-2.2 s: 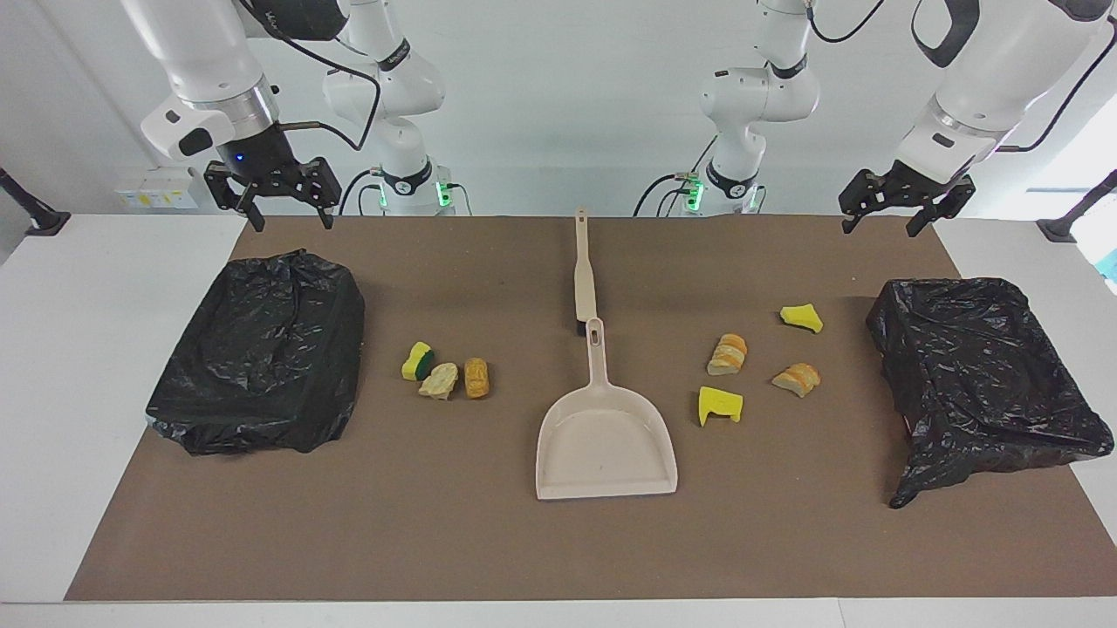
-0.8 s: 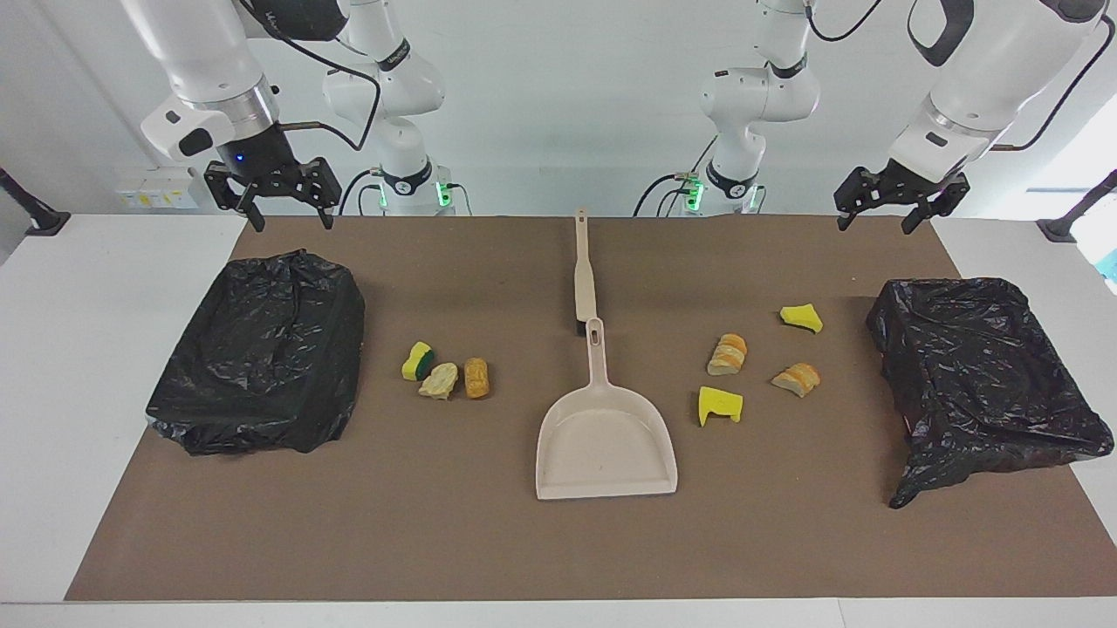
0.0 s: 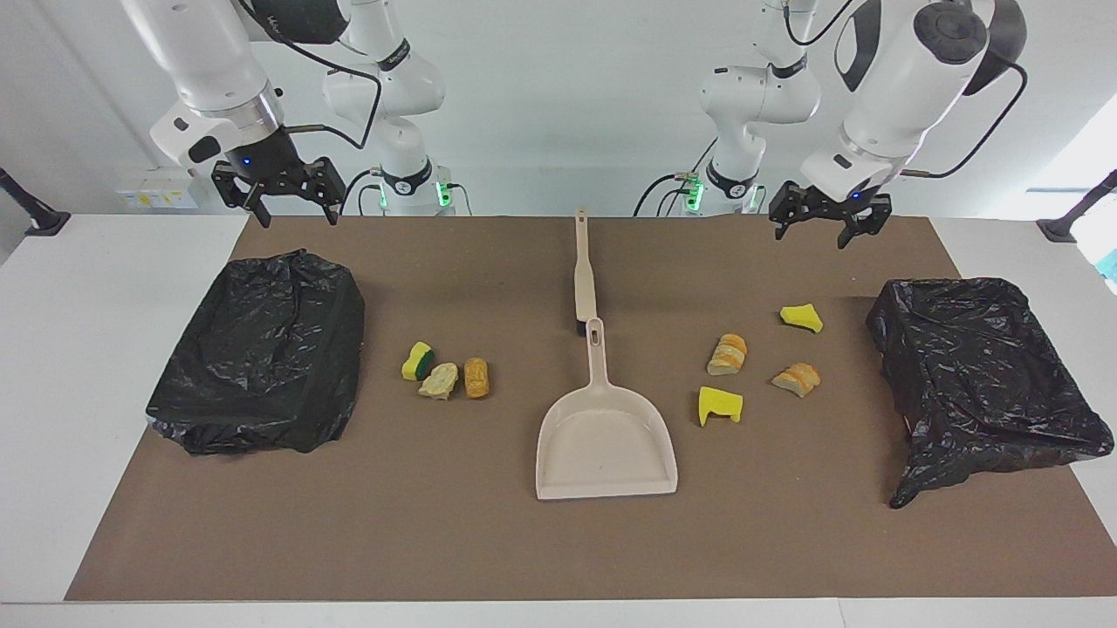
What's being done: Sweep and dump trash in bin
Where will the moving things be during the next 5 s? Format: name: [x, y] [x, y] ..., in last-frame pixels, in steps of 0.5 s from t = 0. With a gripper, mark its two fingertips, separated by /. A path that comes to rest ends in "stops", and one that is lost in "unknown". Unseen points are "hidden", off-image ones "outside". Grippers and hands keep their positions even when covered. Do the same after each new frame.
beige hand brush: [583, 279] [583, 279] [583, 279] [583, 279] [583, 279] [590, 277] [634, 286] [709, 292] [766, 281] [784, 287] [786, 310]
yellow sponge wedge: [801, 318] [801, 318] [801, 318] [801, 318] [801, 318] [801, 318] [801, 318] [801, 318] [801, 318] [796, 327] [786, 343]
robot's left gripper: [752, 239]/[808, 247] [651, 235]/[703, 240] [587, 240]/[633, 245] [562, 250]/[604, 254] [563, 256]/[598, 256] [583, 257]/[594, 257] [619, 261]/[631, 259] [684, 269]/[694, 263] [746, 265]/[755, 256] [778, 273]/[787, 265] [772, 295]/[782, 290]
robot's right gripper: [271, 223]/[333, 221] [272, 222]/[334, 219] [272, 222]/[334, 219] [272, 222]/[334, 219] [273, 222]/[335, 220] [274, 221]/[335, 219] [292, 224]/[354, 219] [394, 293]/[451, 291] [478, 356]/[531, 356] [555, 366]/[606, 364] [569, 360]/[618, 357]

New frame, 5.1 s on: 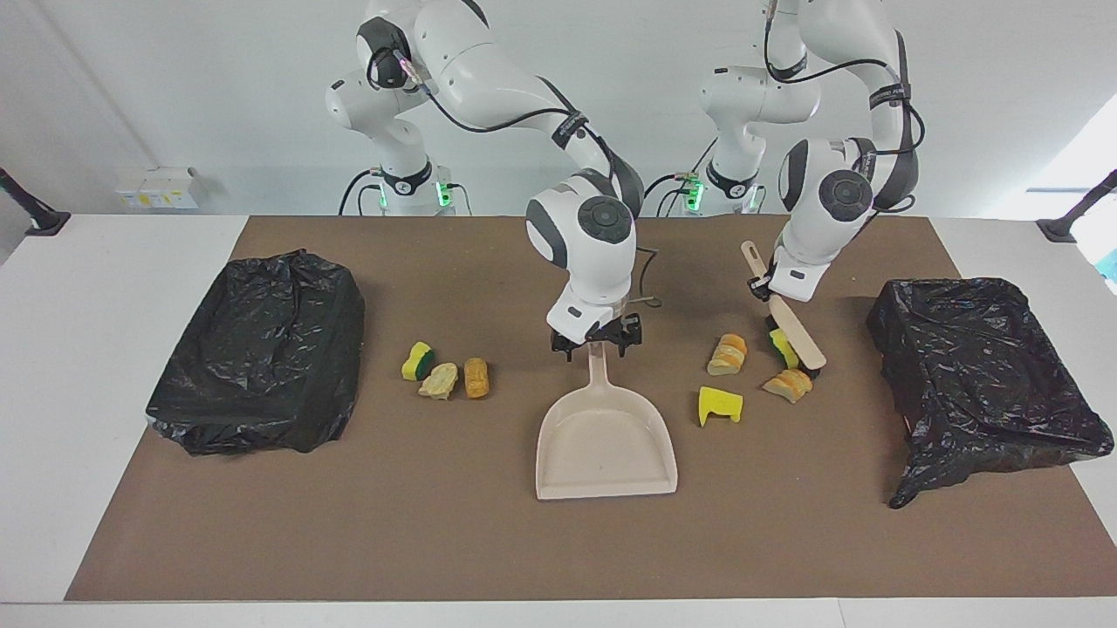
beige dustpan: [604, 429] [606, 430] [611, 428] [603, 395] [599, 347] [616, 346] [619, 357] [617, 358] [609, 361] [582, 359] [452, 331]
beige hand brush: [787, 316] [759, 320] [781, 325] [792, 340] [781, 357] [778, 359] [740, 353] [676, 339] [693, 341] [719, 345] [729, 343]
yellow sponge wedge: [784, 347] [741, 354] [741, 358] [743, 359] [743, 359] [743, 359] [705, 347] [642, 328] [627, 330] [599, 327] [484, 298]
notched yellow sponge piece: [719, 405] [716, 405] [716, 405] [716, 405] [716, 405] [716, 405] [675, 395] [609, 379] [596, 381] [563, 378] [425, 349]
striped bread piece: [728, 354] [713, 357] [709, 358] [709, 358] [709, 358] [709, 358] [673, 352] [617, 348] [611, 352] [588, 350] [465, 321]
striped bread piece: [789, 386] [751, 402] [749, 403] [749, 403] [749, 403] [748, 403] [717, 402] [662, 400] [634, 401] [591, 399] [456, 372]
robot's left gripper: [764, 300]/[775, 296] [733, 300]/[745, 298] [777, 305]/[789, 303] [765, 332]/[777, 331] [763, 337]/[775, 335] [761, 337]/[774, 337] [736, 334]/[748, 334] [650, 308]/[662, 309] [647, 305]/[659, 306] [723, 328]/[735, 327] [707, 324]/[719, 323]
robot's right gripper: [571, 359]/[619, 355] [582, 362]/[605, 360] [567, 360]/[582, 354] [514, 341]/[521, 327] [539, 326]/[542, 312] [552, 334]/[557, 322] [553, 334]/[558, 321] [552, 334]/[557, 321] [552, 334]/[557, 321] [502, 324]/[510, 311] [330, 262]/[343, 249]

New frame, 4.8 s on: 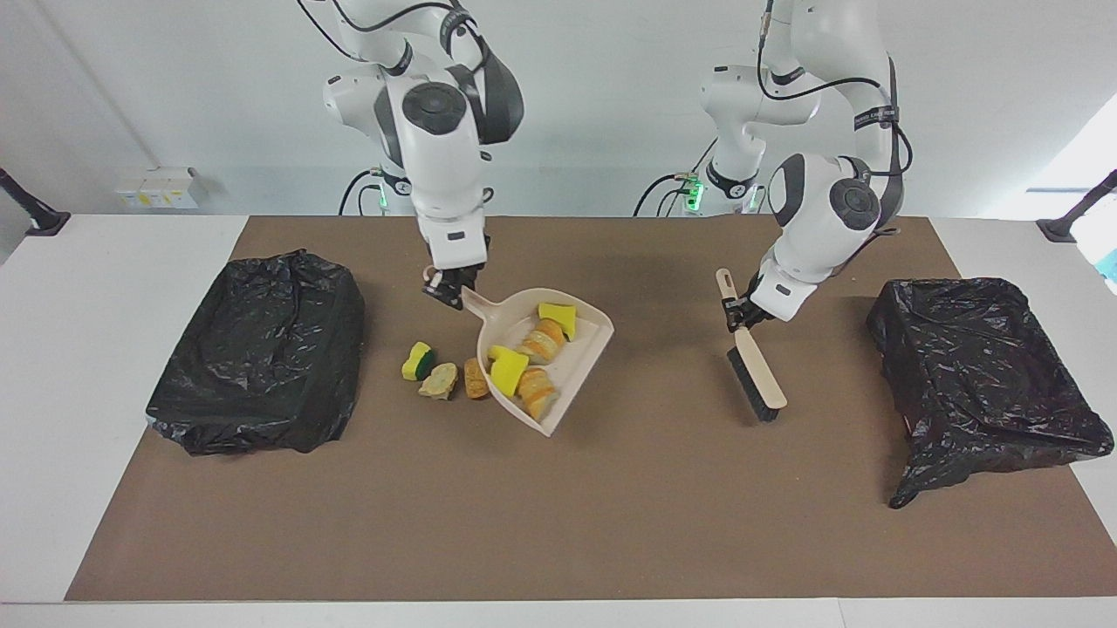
beige dustpan: [532, 351] [269, 286] [227, 293] [222, 307] [211, 298] [206, 286] [231, 272] [358, 275] [421, 290] [492, 342] [570, 398]
beige hand brush: [752, 352] [675, 323] [635, 294] [611, 274] stops
yellow sponge wedge: [558, 318] [314, 255] [289, 268] [311, 291] [301, 293] stops
notched yellow sponge piece: [508, 368] [237, 305] [217, 316] [253, 340] [255, 334] [265, 326] [278, 321] [285, 321] stops
striped bread piece: [543, 340] [288, 276] [270, 293] [305, 326] stops
striped bread piece: [536, 392] [272, 324] [252, 336] [286, 363] stops
robot's left gripper: [721, 328]/[733, 327] [657, 298]/[669, 297] [603, 253]/[614, 252] [596, 253]/[611, 251] [615, 289]/[657, 280] [663, 337]/[709, 331] [780, 328]/[829, 327] [842, 284]/[899, 283] [858, 259]/[919, 260] [856, 254]/[916, 255] [855, 250]/[915, 251]
robot's right gripper: [393, 282]/[405, 269] [183, 242]/[198, 229] [125, 263]/[139, 250] [125, 270]/[135, 255] [119, 265]/[126, 249] [125, 244]/[130, 226] [160, 208]/[167, 191] [261, 180]/[275, 170] [384, 224]/[403, 220] [533, 303]/[552, 303] [605, 354]/[623, 354]

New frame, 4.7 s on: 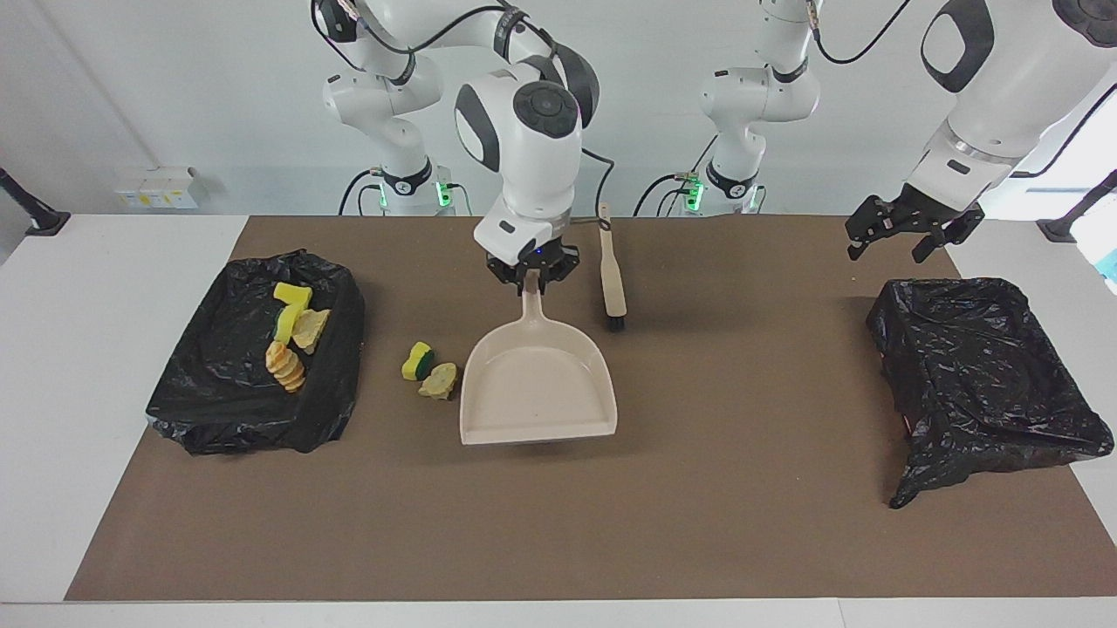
beige dustpan: [536, 372] [593, 417] [621, 434] [625, 431] [625, 431] [625, 431] [625, 431] [625, 431] [625, 431] [638, 436] [642, 439]
beige hand brush: [611, 274] [611, 274] [611, 274] [611, 274] [611, 274] [611, 274] [611, 274] [611, 274] [611, 274] [590, 273] [528, 275]
robot's left gripper: [856, 250]/[916, 252] [854, 249]/[915, 251] [855, 250]/[915, 251] [841, 253]/[901, 256] [762, 287]/[819, 296] [670, 336]/[724, 342] [613, 345]/[665, 350] [597, 355]/[646, 359] [599, 355]/[633, 358] [627, 361]/[643, 362] [631, 367]/[647, 369]
robot's right gripper: [567, 330]/[585, 330] [610, 359]/[627, 359] [615, 361]/[632, 361] [598, 337]/[648, 336] [603, 255]/[649, 251] [588, 228]/[627, 223] [584, 227]/[616, 222] [589, 229]/[619, 225] [598, 231]/[609, 229] [583, 230]/[594, 228] [511, 218]/[524, 218]

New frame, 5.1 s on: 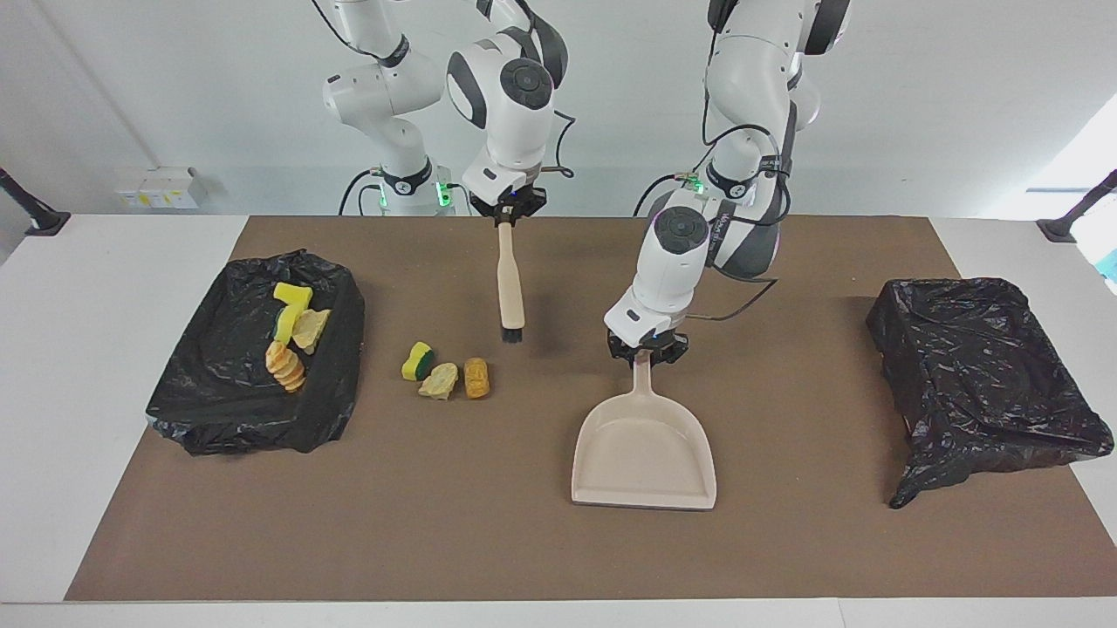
beige dustpan: [642, 440] [642, 441] [639, 443] [644, 455] [644, 413] [632, 379] [601, 352] [592, 350] [625, 359] [710, 364] [791, 355]
beige hand brush: [508, 276] [419, 326] [356, 358] [383, 363] [445, 351] [473, 341] [513, 328] [549, 306] [551, 278] [561, 257] [562, 264]
yellow and green sponge piece: [419, 361] [419, 361] [419, 361] [419, 361] [470, 345] [500, 339] [536, 328] [582, 329] [614, 337] [692, 337] [770, 326]
pale bread chunk: [438, 380] [438, 380] [438, 380] [438, 380] [475, 373] [502, 369] [562, 354] [572, 360] [600, 369] [683, 374] [766, 364]
golden-brown nugget: [477, 377] [477, 377] [477, 377] [477, 377] [503, 375] [527, 375] [565, 387] [565, 389] [600, 400] [686, 410] [770, 399]
robot's left gripper: [631, 367]/[647, 369] [625, 365]/[655, 368] [634, 370]/[651, 371] [671, 375]/[688, 381] [704, 345]/[714, 358] [678, 325]/[683, 339] [660, 322]/[664, 334] [663, 331]/[667, 343] [709, 347]/[715, 361] [798, 340]/[806, 355] [932, 330]/[941, 345]
robot's right gripper: [496, 225]/[510, 225] [418, 266]/[432, 267] [349, 312]/[364, 312] [390, 306]/[404, 306] [446, 294]/[459, 292] [485, 282]/[498, 281] [534, 268]/[546, 266] [543, 250]/[556, 248] [531, 208]/[544, 205] [555, 211]/[567, 210] [551, 225]/[563, 224]

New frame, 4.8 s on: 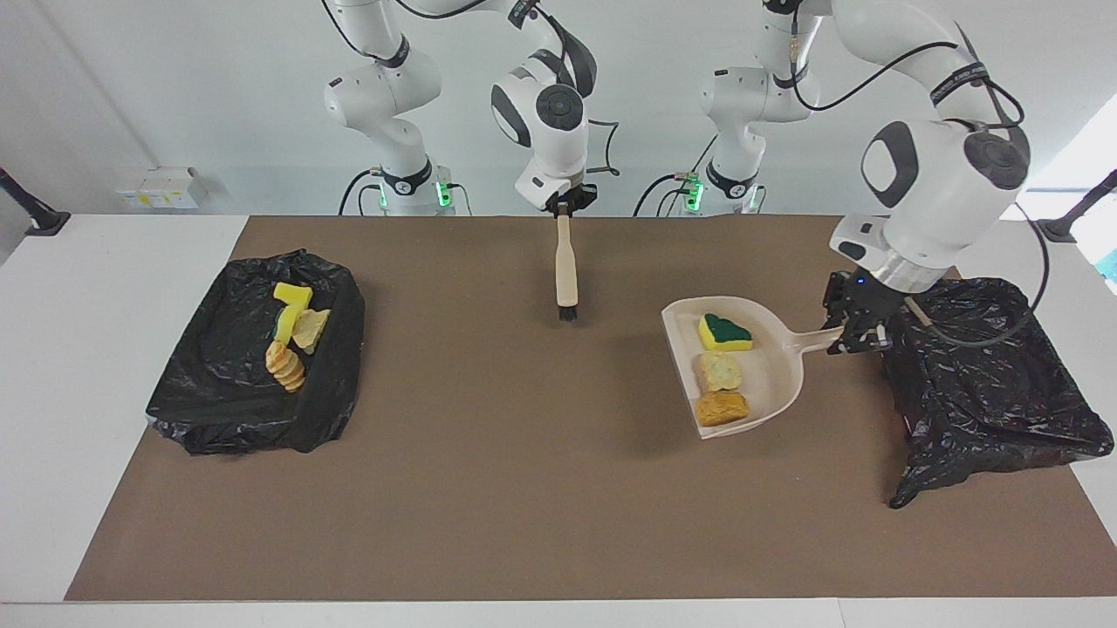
beige dustpan: [743, 361] [850, 348] [958, 339] [1042, 337] [1075, 328] [1080, 313] [1085, 305] [1072, 308] [927, 344] [836, 367] [740, 378]
yellow and green sponge piece: [724, 331] [825, 320] [927, 315] [1006, 321] [1033, 320] [1034, 310] [1029, 353] [1019, 369] stops
pale bread chunk: [717, 370] [825, 357] [926, 348] [971, 355] [960, 365] stops
golden-brown nugget: [721, 406] [830, 390] [936, 380] [976, 381] [951, 384] stops
robot's left gripper: [874, 333]/[882, 348] [1009, 317]/[1020, 331] outside outside outside outside outside outside [954, 277]/[972, 287] [849, 287]/[868, 294] [725, 294]/[742, 298]
robot's right gripper: [554, 222]/[566, 222] [547, 225]/[565, 224] [528, 244]/[573, 243] [486, 264]/[536, 265] [436, 242]/[490, 242] [345, 210]/[404, 211] [262, 204]/[324, 204] stops

